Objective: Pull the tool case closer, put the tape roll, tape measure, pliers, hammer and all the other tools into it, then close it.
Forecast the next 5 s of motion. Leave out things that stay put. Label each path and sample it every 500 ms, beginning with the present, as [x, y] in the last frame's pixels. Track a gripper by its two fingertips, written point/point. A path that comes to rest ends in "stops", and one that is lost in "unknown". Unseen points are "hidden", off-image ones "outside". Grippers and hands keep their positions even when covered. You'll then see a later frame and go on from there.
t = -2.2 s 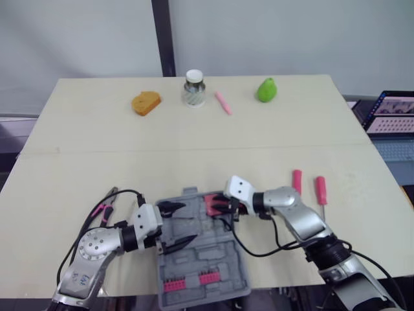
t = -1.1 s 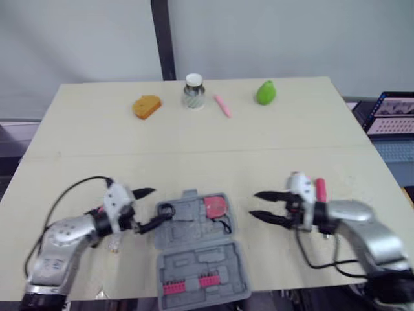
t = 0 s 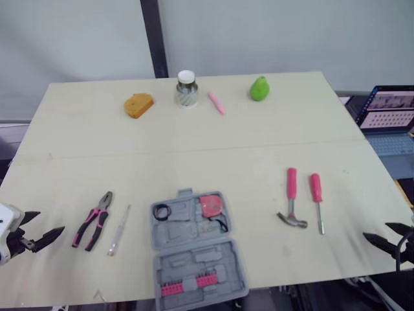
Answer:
pink and black pliers: [94, 221] [90, 224] [91, 223] [91, 222] [93, 219] [122, 204] [169, 186] [177, 189] [185, 192] [191, 196] [200, 204]
left gripper: [41, 212]/[65, 227] [51, 211]/[74, 225] [66, 212]/[89, 223] [80, 212]/[104, 220] [87, 211]/[106, 216] [124, 198]/[134, 205] [178, 179]/[180, 191] [188, 182]/[189, 194] [197, 184]/[199, 197] [179, 188]/[184, 207] [146, 195]/[155, 224]
right gripper: [385, 224]/[362, 233] [342, 201]/[327, 218] [285, 184]/[275, 208] [228, 167]/[223, 198] [217, 163]/[213, 196] [217, 160]/[214, 193] [214, 160]/[212, 190] [211, 171]/[209, 192] [208, 181]/[207, 195] [209, 192]/[209, 198] [215, 200]/[215, 207]

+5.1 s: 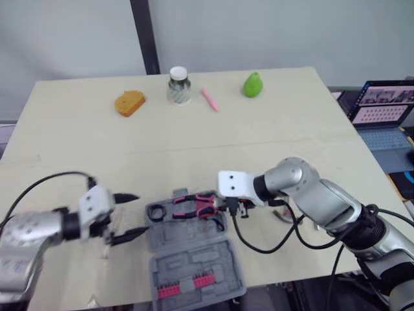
pink and black pliers: [202, 205] [189, 219] [180, 228] [181, 230] stops
left gripper: [140, 197]/[149, 227] [117, 236]/[128, 270] [117, 241]/[129, 275] [119, 239]/[132, 272] [119, 237]/[132, 270] [119, 236]/[133, 269] [122, 234]/[135, 267] [129, 231]/[142, 264] [133, 231]/[146, 263] [133, 231]/[146, 263] [122, 220]/[137, 247]
right gripper: [217, 201]/[217, 209] [204, 215]/[205, 221] [195, 223]/[196, 228] [194, 224]/[195, 230] [193, 224]/[194, 230] [192, 224]/[194, 230] [190, 219]/[191, 229] [175, 212]/[176, 220] [165, 217]/[166, 221] [165, 223]/[167, 236] [209, 217]/[208, 233]

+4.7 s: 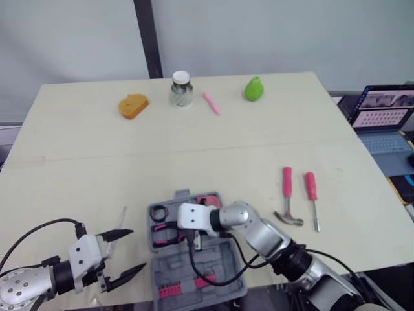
grey tool case: [195, 249] [197, 249] [198, 249] [198, 250] [198, 250] [201, 250] [203, 250] stops
pink and black pliers: [182, 232] [183, 232] [184, 231] [184, 232] [184, 232] [187, 232] [190, 231] [193, 230] stops
clear tester screwdriver: [116, 233] [117, 232] [117, 232] [118, 232] [119, 232] [122, 231] [125, 229] [129, 226] [132, 223] stops
pink tape measure: [208, 206] [209, 206] [210, 205] [210, 206] [211, 207] [213, 207] [216, 207] [219, 206] stops
left gripper: [134, 231]/[147, 263] [114, 212]/[131, 237] [84, 201]/[104, 218] [59, 213]/[81, 228] [62, 210]/[84, 226] [67, 208]/[88, 225] [71, 206]/[92, 223] [74, 206]/[95, 222] [78, 205]/[98, 221] [107, 206]/[123, 225] [145, 241]/[148, 246]
right gripper: [165, 224]/[167, 242] [239, 212]/[235, 227] [321, 205]/[307, 220] [367, 215]/[345, 226] [369, 212]/[347, 224] [369, 212]/[347, 224] [368, 212]/[346, 224] [368, 213]/[346, 224] [367, 213]/[345, 224] [332, 208]/[313, 224] [270, 227]/[267, 232]

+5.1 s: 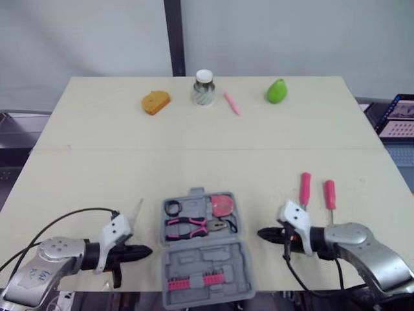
grey tool case: [205, 248] [206, 247] [206, 246] [209, 235] [209, 229] [209, 225] [211, 223] [211, 224] [210, 224] stops
pink and black pliers: [195, 229] [195, 227] [198, 225] [201, 216] [202, 211] [202, 207] [204, 205] [204, 206] [204, 205] [203, 206] [200, 206]
pink tape measure: [222, 205] [223, 205] [227, 205] [229, 198] [230, 193] [230, 190] [232, 189] [232, 189] [232, 189] [231, 189] [228, 189]
left gripper: [152, 250]/[153, 251] [162, 251]/[162, 253] [171, 240]/[172, 242] [175, 229]/[175, 231] [176, 223]/[176, 225] [177, 220]/[177, 221] [179, 217]/[179, 218] [179, 217]/[179, 218] [161, 218]/[162, 220] [83, 213]/[100, 224] [60, 210]/[82, 222]
right gripper: [257, 232]/[257, 234] [243, 239]/[243, 241] [239, 238]/[239, 240] [240, 229]/[240, 231] [241, 224]/[241, 226] [241, 220]/[241, 222] [242, 218]/[242, 220] [247, 221]/[247, 223] [268, 217]/[268, 219] [360, 212]/[344, 221] [385, 212]/[364, 222]

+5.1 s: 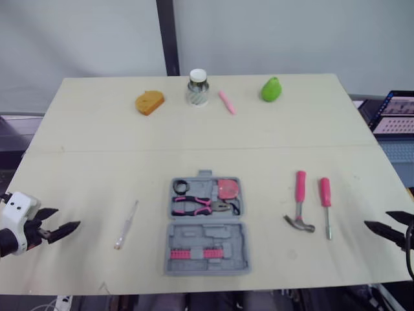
clear tester screwdriver: [127, 225] [125, 226] [128, 222] [129, 222] [128, 223] [129, 221] [131, 218] [166, 214] [189, 219] [194, 221] [199, 224]
left gripper: [59, 209]/[81, 222] [104, 190]/[120, 210] [103, 215]/[127, 225] [115, 217]/[138, 226] [121, 213]/[142, 222] [123, 214]/[137, 220] [131, 214]/[136, 217] [166, 210]/[168, 218] [193, 218]/[195, 223] [198, 220]/[200, 225] [203, 223]/[204, 228]
right gripper: [386, 212]/[364, 222] [332, 194]/[315, 214] [231, 174]/[231, 211] [225, 175]/[227, 211] [226, 175]/[228, 211] [231, 175]/[233, 211] [237, 176]/[237, 213] [262, 196]/[261, 230] [267, 201]/[266, 235] stops

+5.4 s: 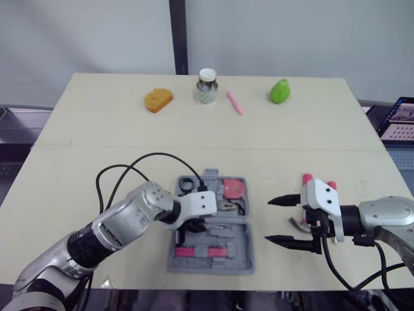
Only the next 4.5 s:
left gripper: [207, 224]/[208, 229] [208, 224]/[210, 230] [211, 224]/[212, 230] [211, 224]/[212, 230] [211, 224]/[212, 230] [211, 223]/[212, 231] [212, 216]/[214, 230] [205, 202]/[207, 214] [201, 214]/[203, 225] [163, 183]/[171, 197]
right gripper: [267, 203]/[265, 237] [267, 203]/[264, 238] [268, 205]/[265, 239] [268, 206]/[265, 239] [269, 206]/[265, 239] [269, 205]/[265, 238] [269, 199]/[265, 233] [270, 187]/[265, 220] [277, 187]/[270, 218] [302, 188]/[289, 214]

